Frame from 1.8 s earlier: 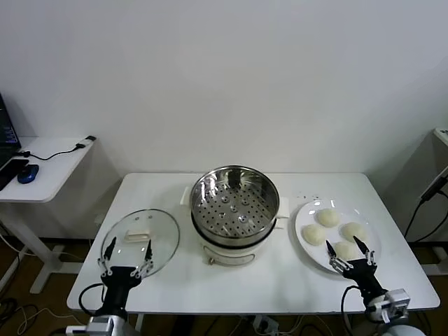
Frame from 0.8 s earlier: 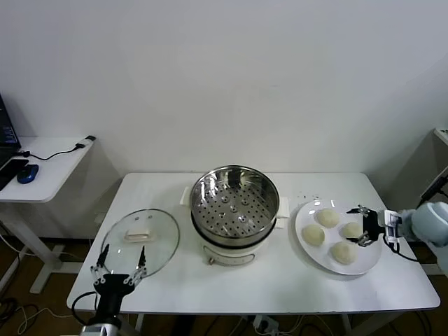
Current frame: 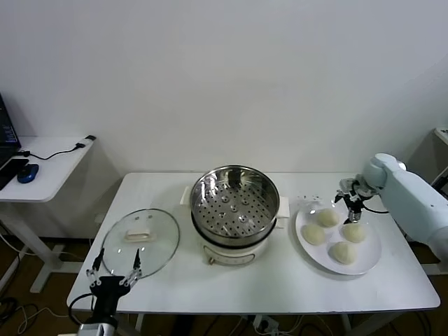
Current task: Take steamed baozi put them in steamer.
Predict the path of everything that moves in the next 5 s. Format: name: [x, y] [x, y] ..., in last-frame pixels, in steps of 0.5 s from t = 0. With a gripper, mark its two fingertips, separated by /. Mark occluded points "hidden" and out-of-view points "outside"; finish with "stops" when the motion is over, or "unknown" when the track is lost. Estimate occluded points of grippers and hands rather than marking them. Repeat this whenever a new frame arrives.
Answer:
white baozi: [328, 218] [328, 218] [326, 216] [323, 200] [292, 173] [250, 170] [234, 181] [233, 190] stops
robot's left gripper: [102, 249]/[136, 249] [101, 251]/[135, 251] [101, 253]/[135, 253] [101, 256]/[135, 256] [100, 257]/[134, 257] [96, 259]/[131, 259] [96, 259]/[130, 259] [96, 259]/[130, 259] [97, 258]/[132, 258] [101, 256]/[136, 257] [100, 261]/[135, 261]
robot's right gripper: [337, 205]/[345, 226] [329, 209]/[337, 229] [327, 211]/[333, 227] [326, 198]/[333, 212] [280, 160]/[295, 170] [234, 172]/[252, 174] [226, 189]/[244, 189] [223, 191]/[247, 192] [232, 172]/[257, 178] [288, 165]/[301, 188] [325, 211]/[333, 235]

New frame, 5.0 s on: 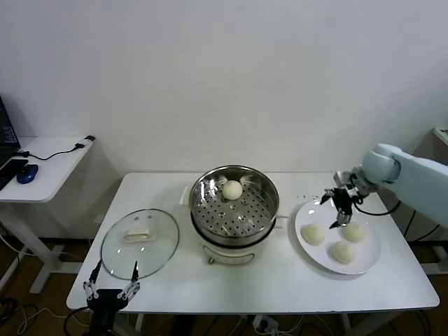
white baozi: [314, 234] [314, 234] [313, 234] [312, 232] [310, 204] [283, 173] [239, 175] [218, 198] [214, 209] stops
robot's left gripper: [100, 261]/[135, 261] [97, 264]/[132, 264] [94, 267]/[129, 267] [94, 267]/[129, 267] [96, 267]/[131, 267] [101, 264]/[136, 265] [97, 262]/[133, 263] [100, 258]/[135, 258] [103, 254]/[138, 256] [105, 252]/[140, 254] [106, 250]/[141, 251]
robot's right gripper: [325, 211]/[333, 235] [320, 223]/[326, 246] [313, 226]/[319, 248] [314, 227]/[318, 243] [315, 200]/[318, 215] [286, 159]/[289, 174] [233, 172]/[236, 188] [220, 198]/[222, 214] [216, 201]/[219, 223] [237, 184]/[242, 207] [304, 188]/[314, 212]

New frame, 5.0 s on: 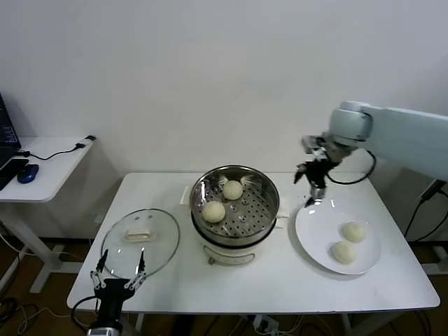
white baozi: [344, 252] [344, 252] [344, 252] [341, 251] [326, 217] [310, 182] [265, 179] [241, 209] [237, 224] stops
robot's left gripper: [106, 250]/[141, 251] [106, 252]/[141, 253] [106, 255]/[140, 257] [107, 257]/[141, 259] [107, 258]/[140, 260] [106, 259]/[140, 262] [104, 261]/[138, 264] [106, 262]/[140, 265] [107, 263]/[141, 267] [109, 263]/[142, 266] [112, 260]/[145, 264]
robot's right gripper: [304, 188]/[314, 212] [342, 225]/[353, 250] [346, 239]/[357, 264] [340, 244]/[348, 264] [337, 239]/[344, 255] [311, 180]/[325, 193] [255, 175]/[273, 179] [231, 214]/[250, 214] [229, 231]/[250, 229] [224, 223]/[252, 221] [253, 179]/[276, 195]

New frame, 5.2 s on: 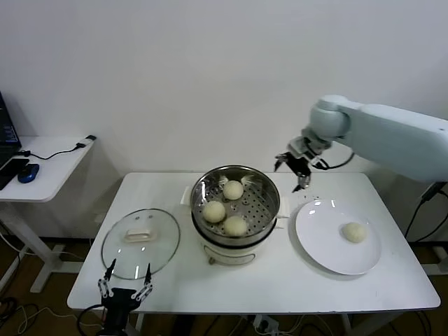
white baozi: [354, 232] [354, 232] [354, 232] [353, 232] [352, 228] [349, 216] [314, 172] [270, 169] [254, 195] [252, 207] [253, 207]
robot's right gripper: [280, 174]/[297, 195] [338, 201]/[348, 224] [362, 220]/[370, 244] [356, 224]/[363, 246] [354, 227]/[358, 244] [350, 212]/[354, 227] [317, 169]/[319, 184] [274, 164]/[276, 180] [257, 189]/[261, 205] [255, 200]/[258, 219] [256, 192]/[259, 214]

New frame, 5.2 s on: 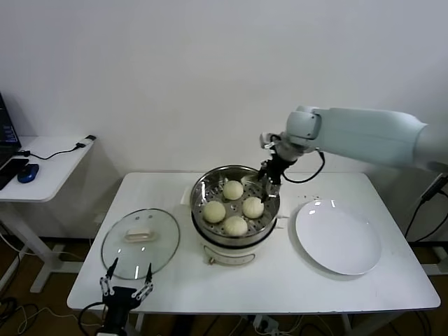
glass lid with white handle: [141, 244] [141, 244] [141, 244] [141, 244] [141, 244] [141, 244] [141, 244] [140, 243] [134, 237] [120, 225] [122, 206]
robot's left gripper: [117, 259]/[149, 264] [113, 257]/[146, 262] [111, 255]/[144, 260] [106, 242]/[135, 254] [125, 235]/[136, 252] [135, 227]/[139, 244] [130, 214]/[134, 231] [132, 211]/[135, 224] [132, 213]/[133, 216] [116, 202]/[117, 204] [99, 178]/[100, 180]
robot's right gripper: [261, 183]/[264, 205] [268, 164]/[265, 188] [277, 160]/[263, 181] [312, 171]/[290, 183] [347, 204]/[322, 210] [353, 217]/[328, 221] [355, 225]/[329, 228] [358, 226]/[332, 229] [359, 224]/[333, 227] [366, 220]/[340, 223] [367, 213]/[341, 216]

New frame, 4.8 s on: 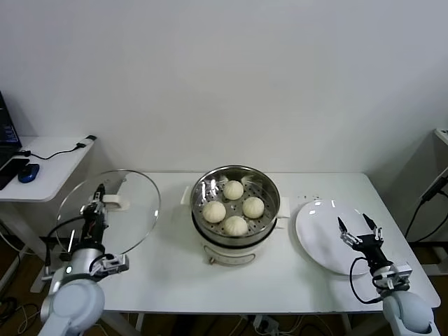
glass lid with white handle: [109, 213] [141, 195] [199, 191] [230, 195] [237, 200] stops
robot's left gripper: [101, 189]/[102, 190] [122, 167]/[123, 169] [183, 160]/[183, 163] [221, 165]/[221, 167] [230, 170]/[230, 172] [231, 173]/[231, 175] [231, 176]/[231, 178] [228, 171]/[229, 184] [211, 173]/[218, 195] [135, 195]/[157, 212] [107, 229]/[140, 233]
robot's right gripper: [367, 216]/[341, 219] [366, 208]/[340, 211] [369, 207]/[343, 210] [372, 209]/[346, 211] [373, 211]/[347, 213] [375, 211]/[348, 213] [375, 213]/[348, 215] [378, 213]/[352, 215] [383, 214]/[356, 215] [378, 215]/[351, 218] [373, 215]/[346, 218]

